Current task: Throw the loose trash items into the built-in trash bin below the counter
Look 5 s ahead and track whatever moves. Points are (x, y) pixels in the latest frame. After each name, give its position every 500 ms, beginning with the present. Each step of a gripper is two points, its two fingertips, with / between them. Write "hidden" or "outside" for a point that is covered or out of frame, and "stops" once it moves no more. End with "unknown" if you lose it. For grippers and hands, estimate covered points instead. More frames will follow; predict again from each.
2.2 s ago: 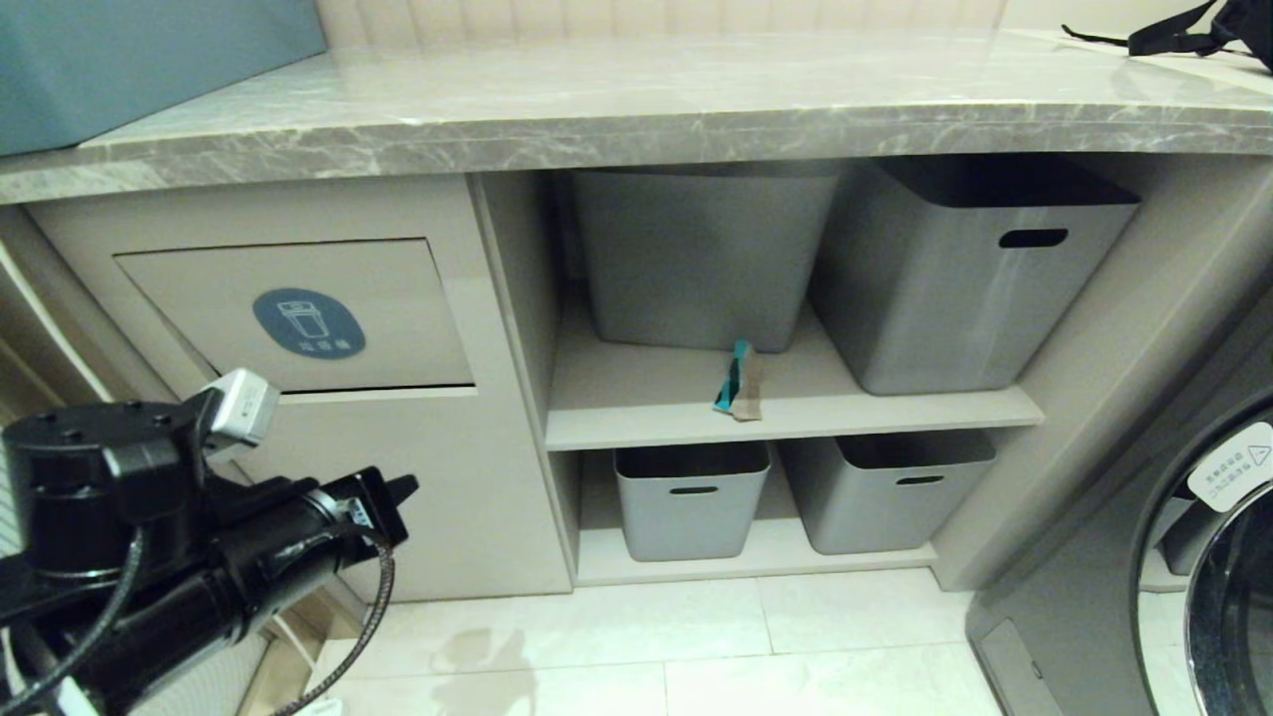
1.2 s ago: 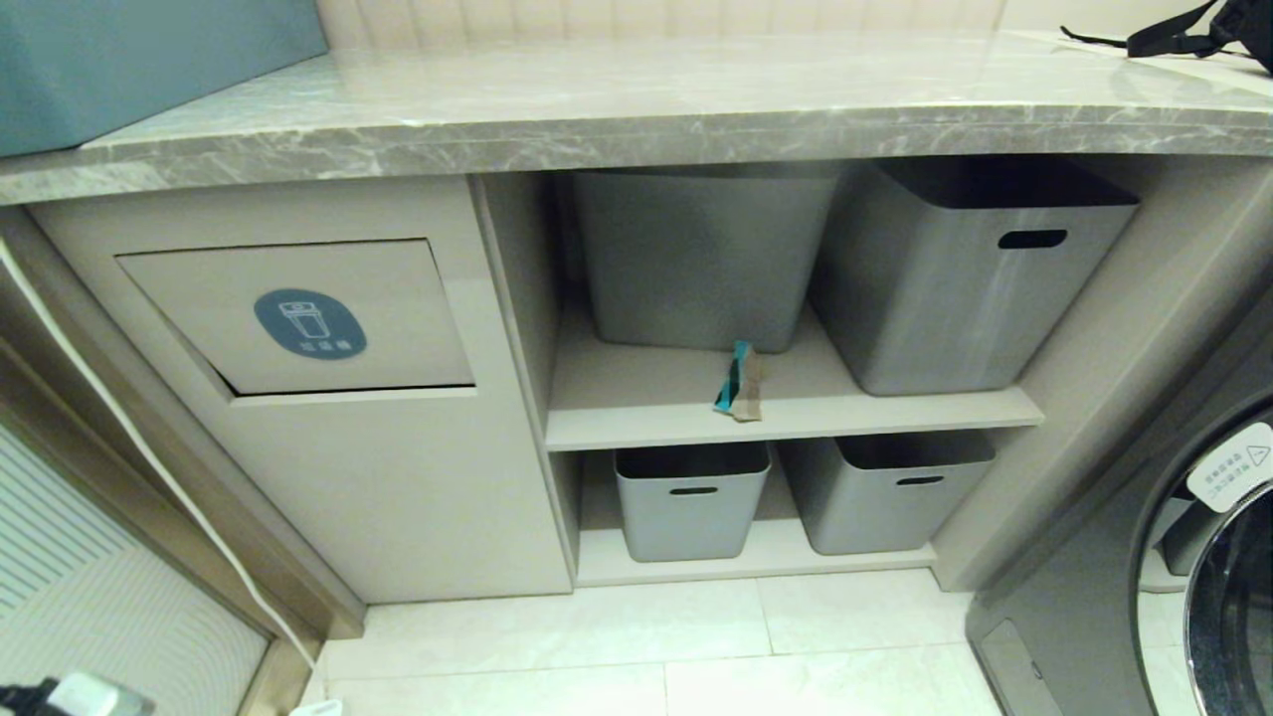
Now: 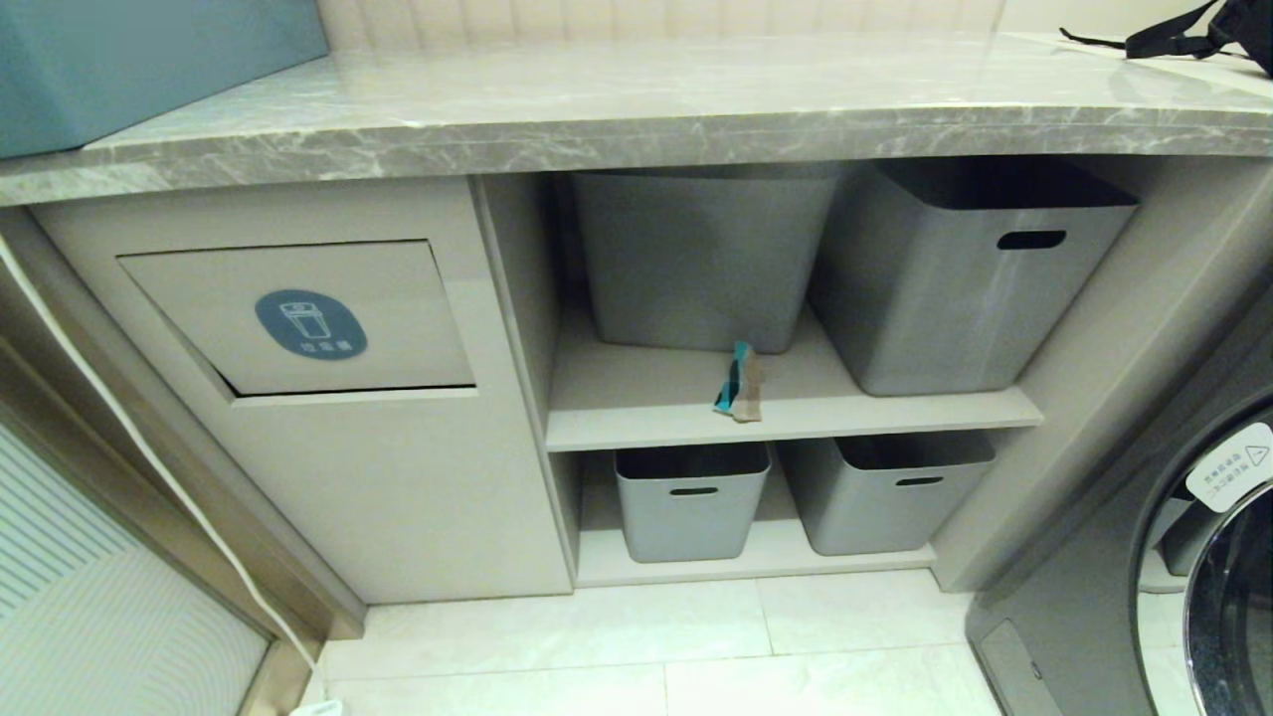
robot's right gripper: outside outside (947, 447)/(950, 446) (785, 352)/(787, 352) (772, 350)/(774, 350) (781, 321)/(795, 319) (753, 352)/(788, 340) (732, 384)/(771, 368) (723, 390)/(764, 372) (721, 420)/(764, 388) (721, 401)/(766, 367)

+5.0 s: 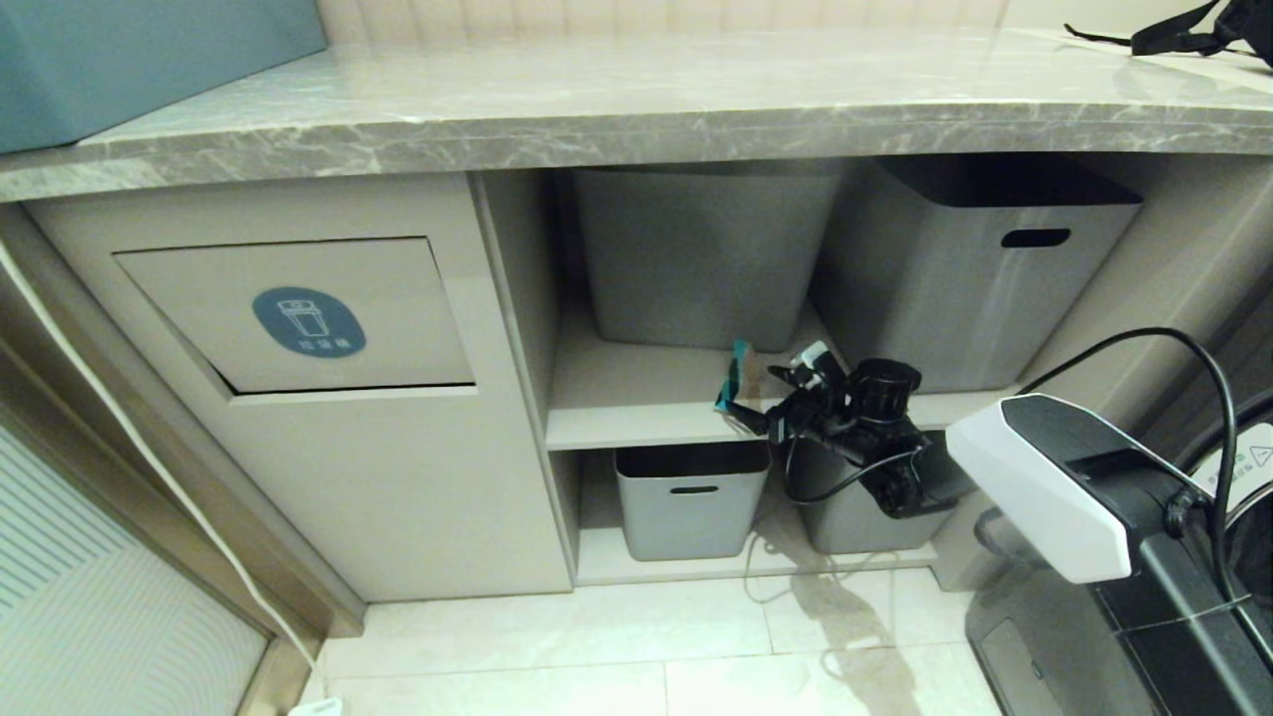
robot's right gripper: (721, 401)/(766, 367) (734, 373)/(786, 344) (740, 382)/(793, 353) (736, 395)/(788, 362) (738, 405)/(788, 368) (731, 401)/(782, 363) (728, 378)/(779, 345) (733, 394)/(772, 362) (720, 404)/(755, 369) (711, 409)/(745, 374) (719, 401)/(737, 383)

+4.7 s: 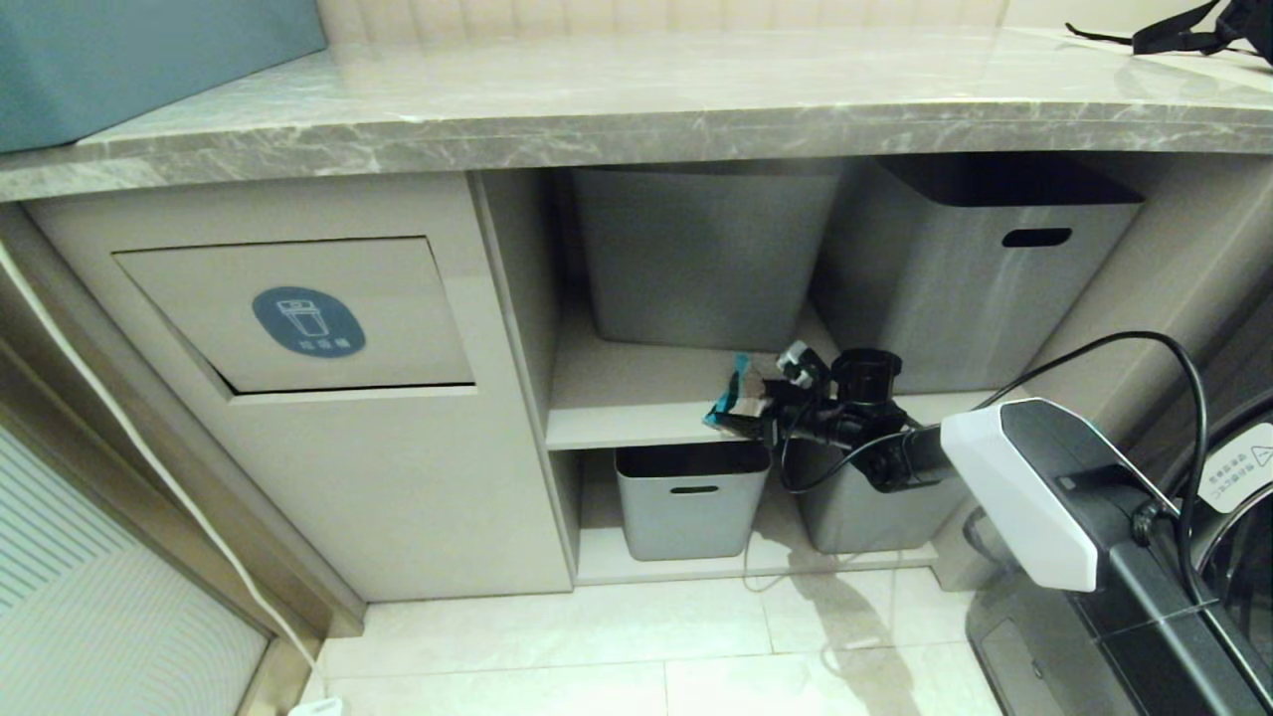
teal and brown cardboard scrap: (736, 398) (724, 409) (732, 406) (743, 397) (792, 378) (791, 356) (760, 326) (756, 311) (735, 321) (704, 342) (672, 363)
robot's left gripper: outside outside outside outside outside outside outside (516, 415)/(517, 413) (650, 424)/(665, 408) (638, 424)/(684, 381) (630, 417)/(683, 373)
robot's right gripper: (712, 409)/(741, 379) (728, 391)/(730, 389) (738, 384)/(739, 383) (748, 373)/(750, 372) (806, 351)/(808, 350) (818, 337)/(820, 336) (775, 300)/(778, 299) (775, 280)/(777, 279) (710, 312)/(713, 311) (685, 327)/(687, 326) (676, 336)/(679, 334)

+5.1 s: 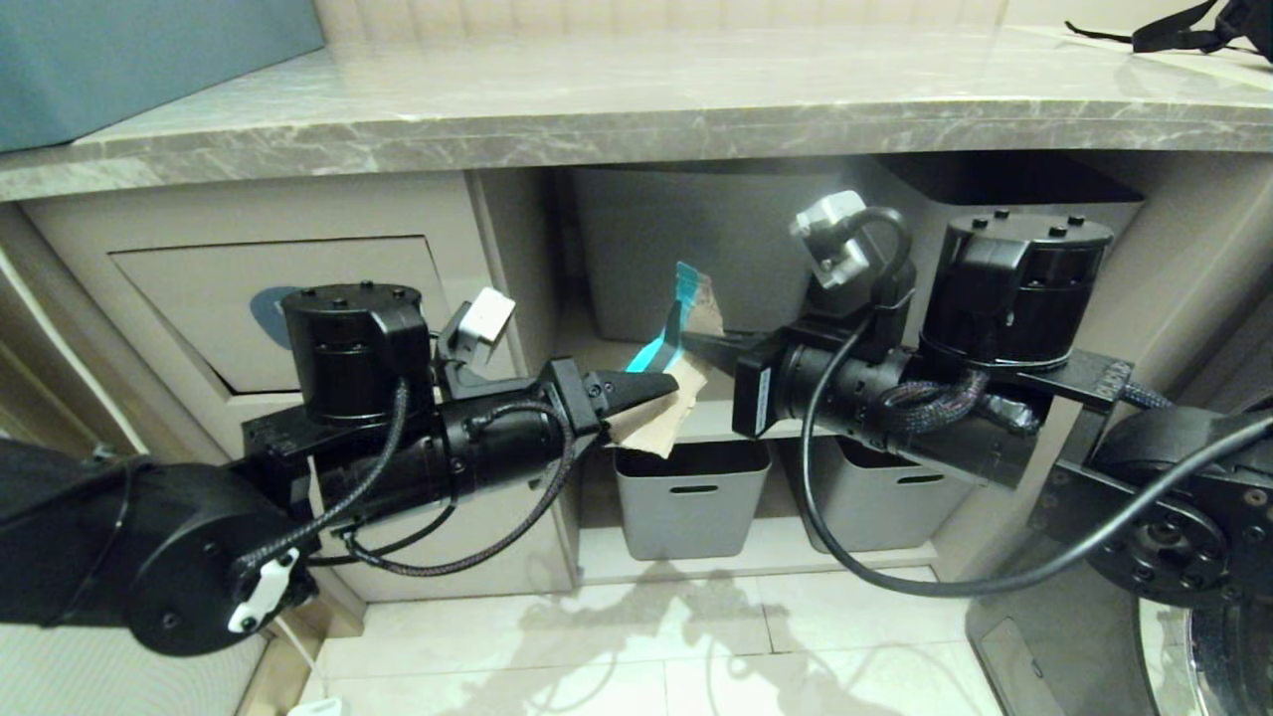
teal and brown cardboard scrap: (668, 366) (670, 383) (649, 393) (596, 391) (495, 381) (281, 372) (166, 402) (205, 405) (257, 400) (264, 406) (271, 413)
robot's left gripper: (633, 412)/(679, 373) (663, 388)/(665, 387) (667, 405)/(668, 403) (625, 407)/(626, 407) (493, 383)/(495, 382) (241, 381)/(244, 381) (135, 418)/(138, 418) (178, 419)/(181, 419) (239, 408)/(241, 407) (254, 419)/(257, 419) (249, 416)/(252, 416)
robot's right gripper: (676, 336)/(678, 334) (671, 357)/(674, 355) (655, 366)/(688, 348) (707, 330)/(774, 306) (970, 273)/(973, 273) (1246, 532)/(1251, 532) outside outside outside outside outside

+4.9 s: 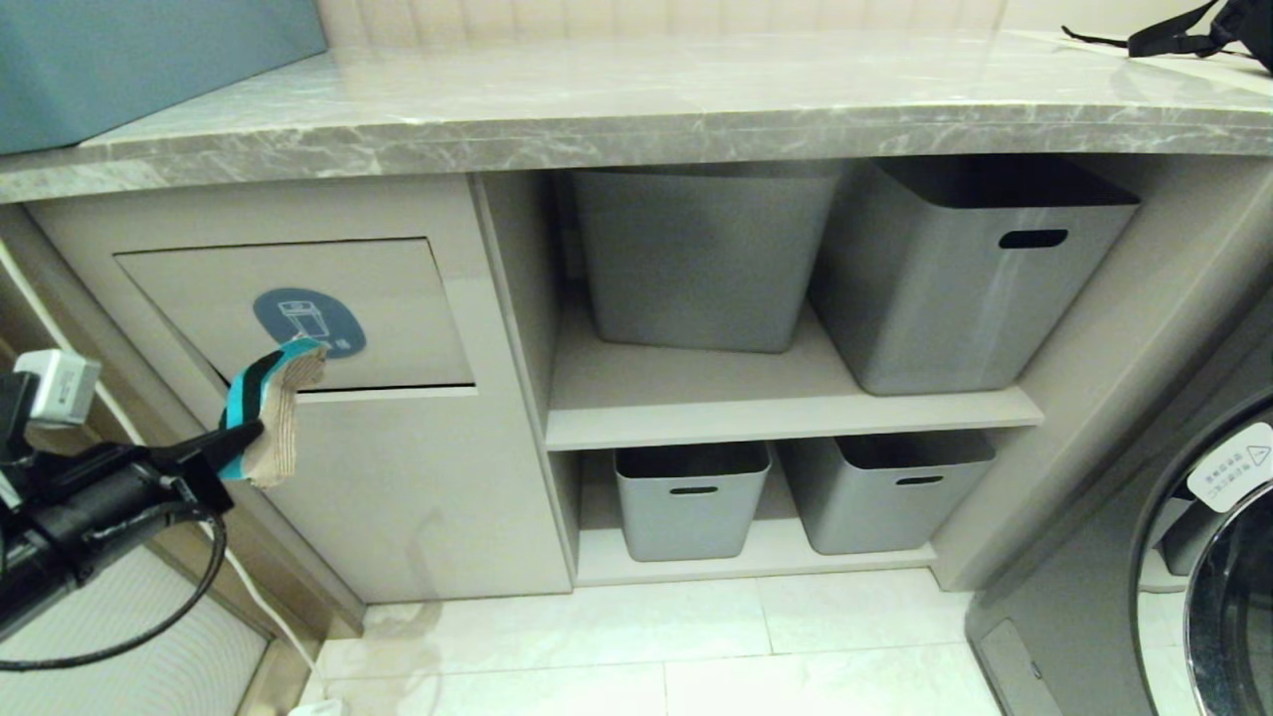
teal and brown cardboard scrap: (268, 408) (278, 429) (264, 395) (282, 362) (308, 366) (338, 358) (346, 358) (358, 345) (356, 358) stops
trash bin flap with blue sticker: (304, 316) (304, 316) (304, 316) (306, 314) (310, 306) (312, 297) (312, 296) (314, 286) (314, 284) (314, 286) (313, 296)
robot's left gripper: (252, 417)/(255, 417) (257, 424)/(260, 424) (239, 399)/(241, 399) (268, 355)/(270, 355) (308, 357)/(310, 357) (334, 333)/(336, 333) (321, 331)/(353, 331) (292, 305)/(356, 309) (275, 300)/(352, 307) (267, 302)/(348, 304) (246, 306)/(332, 307)

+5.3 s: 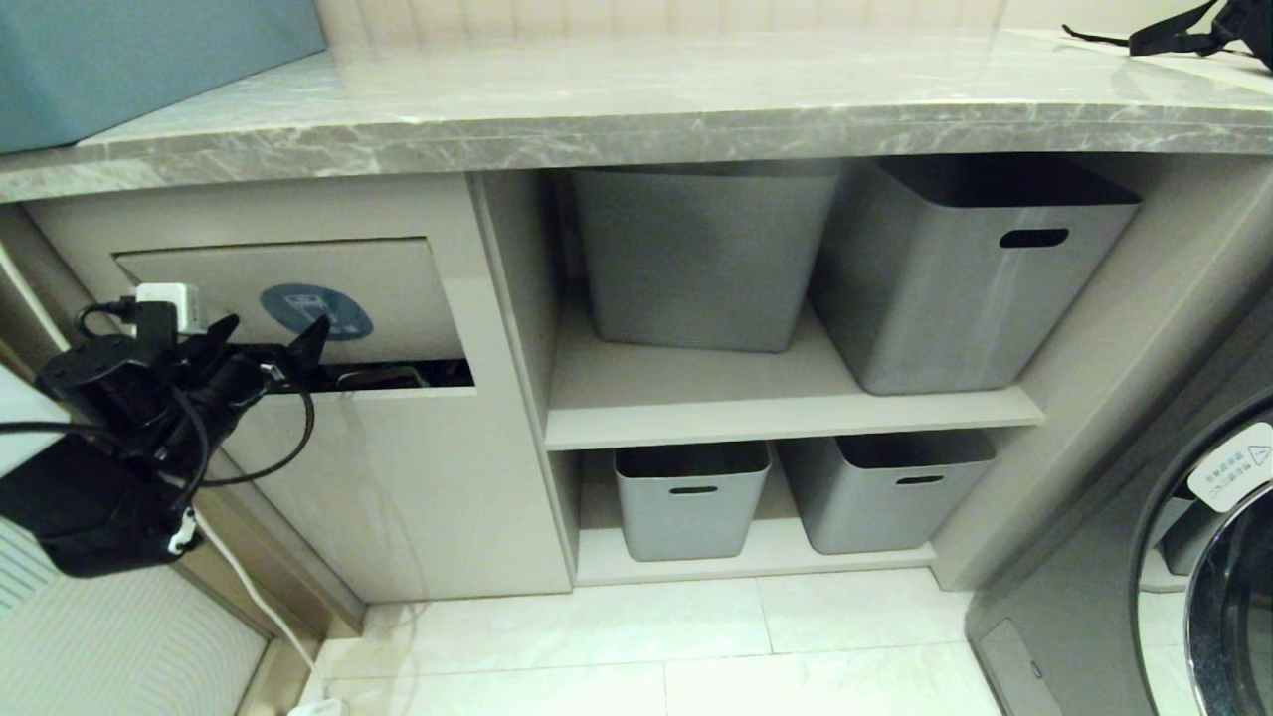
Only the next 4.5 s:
robot's left gripper: (233, 311)/(324, 313) (192, 317)/(294, 318) (148, 361)/(264, 359) (8, 428)/(157, 417) outside outside outside outside outside outside

